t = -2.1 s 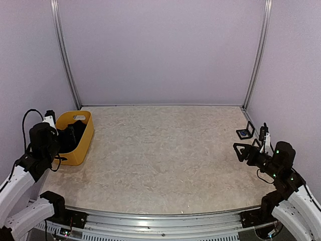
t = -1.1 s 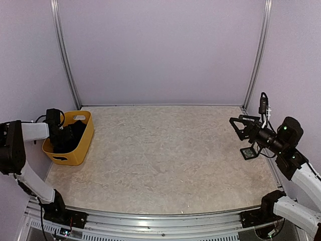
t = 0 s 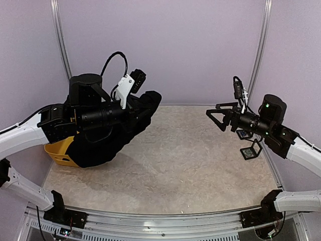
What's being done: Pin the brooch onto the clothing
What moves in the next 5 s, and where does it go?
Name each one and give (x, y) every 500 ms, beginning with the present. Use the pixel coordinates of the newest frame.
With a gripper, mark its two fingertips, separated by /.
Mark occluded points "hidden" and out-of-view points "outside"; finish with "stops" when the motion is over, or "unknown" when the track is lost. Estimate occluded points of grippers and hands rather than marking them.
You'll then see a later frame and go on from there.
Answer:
black T-shirt: (109, 134) (116, 143) (117, 154) (118, 156) (129, 135) (181, 164) (196, 171) (193, 169) (183, 163) (163, 151) (163, 151)
robot's left gripper: (152, 104)/(153, 105) (159, 124)/(171, 142) (89, 121)/(108, 126) (81, 130)/(101, 131) (40, 99)/(61, 95) (61, 101)/(81, 101) (122, 143)/(138, 160) (190, 181)/(193, 198) (161, 154)/(169, 166) (132, 127)/(149, 141) (115, 140)/(133, 151)
robot's right gripper: (207, 112)/(216, 107) (178, 128)/(191, 117) (141, 163)/(153, 149) (139, 168)/(140, 168) (130, 57)/(130, 56) (176, 111)/(177, 111) (196, 130)/(210, 128) (209, 154)/(220, 150) (196, 172)/(206, 167) (186, 172)/(198, 166) (170, 174)/(178, 169)

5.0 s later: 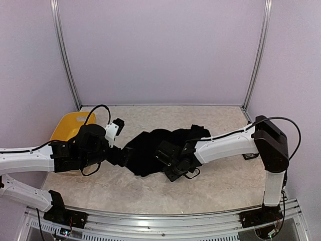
black T-shirt: (163, 151) (163, 151) (169, 147) (177, 145) (180, 149) (169, 151) (172, 151) (176, 148) (186, 130) (188, 150) (170, 140)
robot's left gripper: (115, 140)/(134, 150) (130, 164)/(146, 178) (144, 165)/(145, 165) (122, 108)/(122, 108) (106, 132)/(119, 134) (114, 147)/(123, 150) (119, 167)/(131, 173) (132, 162)/(132, 163) (111, 113)/(111, 113) (88, 100)/(88, 100) (82, 50)/(82, 50)
robot's right gripper: (170, 174)/(178, 168) (174, 163)/(174, 163) (191, 119)/(192, 119) (242, 74)/(242, 74) (231, 101)/(231, 101) (222, 119)/(222, 119) (218, 118)/(218, 118) (218, 118)/(218, 118) (266, 65)/(266, 65) (258, 67)/(258, 67) (238, 33)/(238, 33)

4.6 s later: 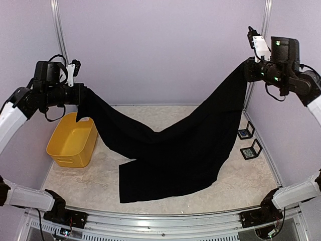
black T-shirt: (176, 146) (169, 138) (162, 130) (164, 134) (166, 137) (164, 131) (161, 117) (158, 104) (164, 94) (173, 87) (184, 99)
robot's left gripper: (87, 92)/(88, 92) (77, 47)/(77, 47) (84, 84)/(85, 84) (107, 109)/(121, 112) (115, 149)/(130, 156) (118, 160)/(128, 165) (117, 150)/(118, 150) (54, 57)/(55, 57) (90, 62)/(90, 62) (89, 36)/(90, 36) (97, 107)/(97, 107)
robot's right gripper: (244, 63)/(245, 63) (250, 22)/(250, 22) (245, 57)/(245, 57) (221, 99)/(221, 99) (220, 105)/(220, 105) (221, 109)/(221, 109) (234, 100)/(234, 100) (297, 48)/(297, 48) (243, 49)/(243, 49) outside (249, 95)/(249, 95)

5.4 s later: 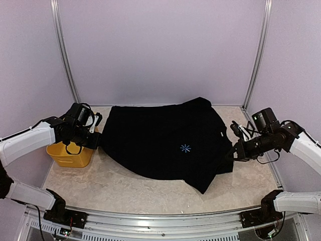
black T-shirt: (168, 142) (170, 144) (168, 149) (168, 149) (168, 149) (168, 149) (168, 150) (170, 156) (170, 156) (170, 157) (171, 159)
robot's left gripper: (99, 142)/(100, 142) (97, 137)/(98, 137) (81, 148)/(90, 149) (172, 173)/(177, 183) (205, 199)/(203, 215) (203, 195)/(202, 207) (199, 199)/(199, 199) (192, 206)/(191, 212) (150, 143)/(158, 150) (111, 167)/(121, 170) (104, 172)/(114, 173)
robot's right gripper: (226, 158)/(226, 158) (232, 181)/(232, 181) (232, 166)/(241, 166) (217, 156)/(218, 156) (214, 158)/(214, 158) (214, 157)/(214, 157) (215, 157)/(215, 157) (214, 151)/(214, 151) (203, 164)/(204, 164) (212, 174)/(212, 174) (214, 170)/(214, 170)

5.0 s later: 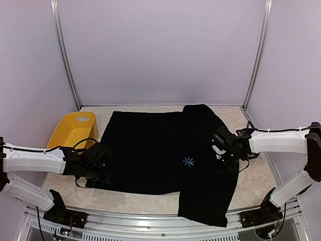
robot's left gripper: (103, 175)/(114, 176) (109, 152)/(119, 152) (105, 156)/(115, 156) (107, 136)/(118, 137) (110, 140)/(121, 142) (106, 133)/(120, 135) (100, 114)/(120, 118) (122, 114)/(141, 120) (126, 117)/(144, 124) (132, 121)/(149, 129) (133, 121)/(149, 130)
robot's right gripper: (216, 174)/(216, 174) (201, 151)/(201, 151) (195, 141)/(195, 141) (203, 189)/(203, 189) (212, 202)/(212, 202) (214, 161)/(216, 160) (230, 130)/(247, 128) (233, 131)/(248, 129) (233, 127)/(246, 126) (233, 130)/(243, 130) (234, 133)/(245, 132)

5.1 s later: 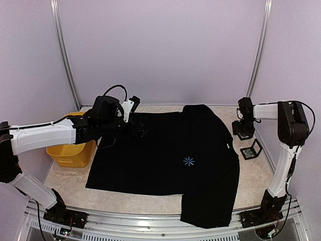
round blue brooch with white back: hidden hidden hidden hidden (247, 138) (231, 116) (201, 96) (172, 105) (167, 108) (167, 108) (165, 104)
black hinged display case: (246, 132) (247, 132) (247, 134) (249, 135) (251, 137) stops
robot's left gripper: (133, 121)/(149, 130) (132, 122)/(148, 131) (131, 122)/(148, 131) (131, 122)/(148, 132) (131, 123)/(147, 133) (131, 121)/(147, 131) (144, 114)/(156, 131) (153, 107)/(158, 119) (161, 104)/(162, 109) (163, 106)/(163, 107) (159, 103)/(159, 103)
robot's right gripper: (235, 133)/(246, 132) (237, 132)/(248, 132) (238, 134)/(244, 134) (241, 136)/(247, 135) (246, 133)/(247, 133) (241, 122)/(242, 122) (191, 89)/(191, 89) (170, 102)/(170, 102) (167, 102)/(167, 102) (167, 104)/(166, 101) (172, 113)/(172, 95)

